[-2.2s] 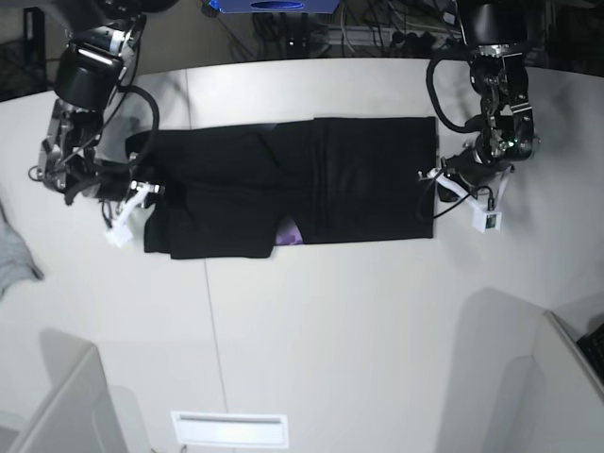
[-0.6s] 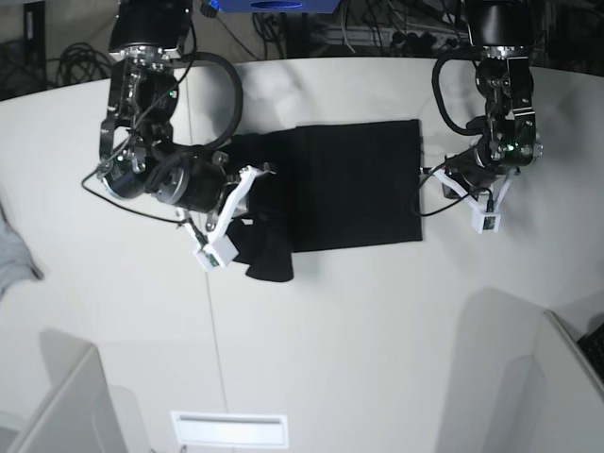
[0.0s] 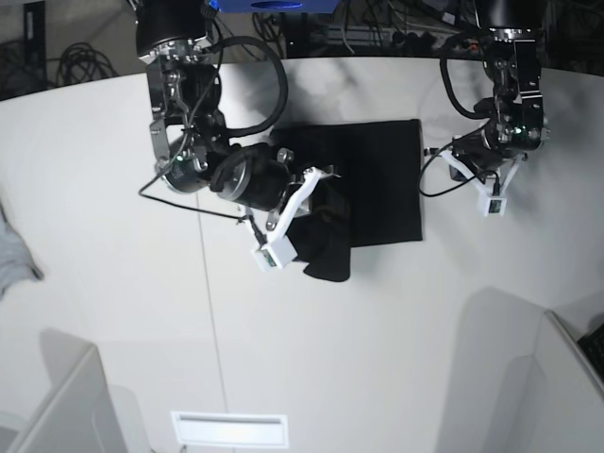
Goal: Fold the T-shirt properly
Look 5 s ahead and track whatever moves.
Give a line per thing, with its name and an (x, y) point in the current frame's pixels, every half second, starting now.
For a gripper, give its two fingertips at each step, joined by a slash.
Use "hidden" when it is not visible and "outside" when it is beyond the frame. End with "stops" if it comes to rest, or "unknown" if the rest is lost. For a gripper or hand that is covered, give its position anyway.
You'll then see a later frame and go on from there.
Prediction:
black T-shirt with sun print: (347, 191) (355, 189) (357, 188) (358, 187) (359, 186) (361, 184) (365, 181) (365, 180) (365, 180) (348, 180) (329, 177)
robot's left gripper: (452, 176)/(452, 176) (512, 158)/(512, 158) (513, 154)/(513, 154) (512, 154)/(512, 154) (513, 154)/(513, 154) (514, 155)/(514, 155) (514, 164)/(514, 164) (479, 181)/(467, 187) (428, 188)/(394, 203) (384, 196)/(375, 200) (338, 203)/(332, 200)
robot's right gripper: (341, 222)/(338, 223) (368, 203)/(365, 203) (375, 205)/(372, 205) (385, 211)/(382, 211) (395, 204)/(371, 206) (405, 206)/(380, 208) (468, 184)/(443, 200) (272, 217)/(272, 217) (257, 206)/(257, 206) (209, 209)/(209, 209) (123, 188)/(123, 188)

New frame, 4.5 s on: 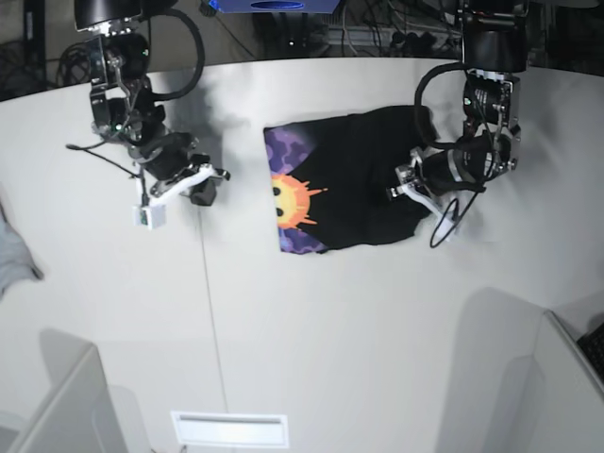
black T-shirt with sun print: (348, 180) (329, 177) (310, 173) (289, 175) (274, 174) stops
robot's left gripper: (384, 196)/(375, 200) (338, 203)/(332, 200) (307, 201)/(305, 193) (271, 199)/(271, 191) (255, 195)/(255, 186) (253, 222)/(251, 191) (309, 285)/(298, 270) (349, 177)/(349, 177) (360, 72)/(360, 72) (392, 29)/(392, 29) (384, 7)/(384, 7)
robot's right gripper: (209, 209)/(209, 209) (123, 188)/(123, 188) (104, 158)/(104, 158) (105, 136)/(105, 136) (104, 138)/(104, 138) (106, 138)/(106, 138) (110, 146)/(110, 146) (120, 140)/(120, 140) (76, 78)/(75, 78) (106, 10)/(106, 10) (177, 5)/(177, 5)

